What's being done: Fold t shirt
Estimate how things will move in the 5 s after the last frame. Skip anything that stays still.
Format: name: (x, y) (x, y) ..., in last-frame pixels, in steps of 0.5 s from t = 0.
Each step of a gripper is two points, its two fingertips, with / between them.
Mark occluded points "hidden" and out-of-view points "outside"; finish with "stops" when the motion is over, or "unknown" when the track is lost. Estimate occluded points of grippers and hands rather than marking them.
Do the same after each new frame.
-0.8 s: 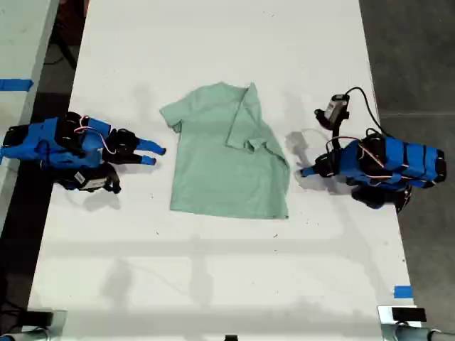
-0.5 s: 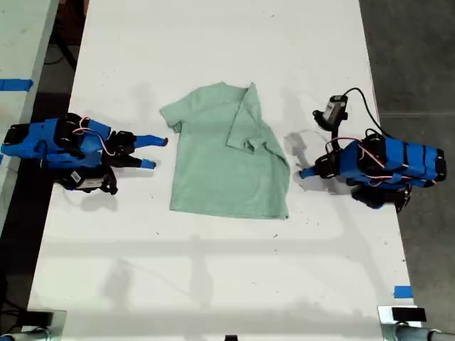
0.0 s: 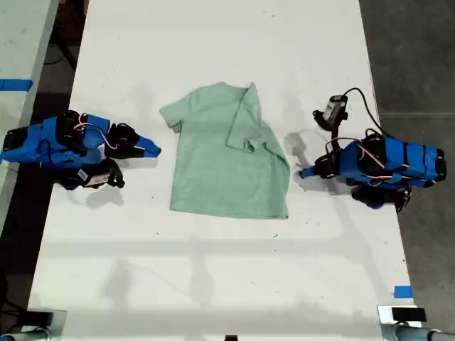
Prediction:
mint green t-shirt: (226, 155) (226, 155) (226, 156) (225, 156) (227, 159) (229, 162) stops
robot's left gripper: (160, 155)/(160, 155) (160, 107)/(171, 103) (159, 107)/(174, 104) (170, 116)/(172, 115) (193, 110)/(194, 110) (224, 130)/(226, 130) (210, 118)/(224, 118) (156, 148)/(159, 145) (157, 140)/(159, 139) (154, 129)/(154, 128) (154, 129)/(154, 128)

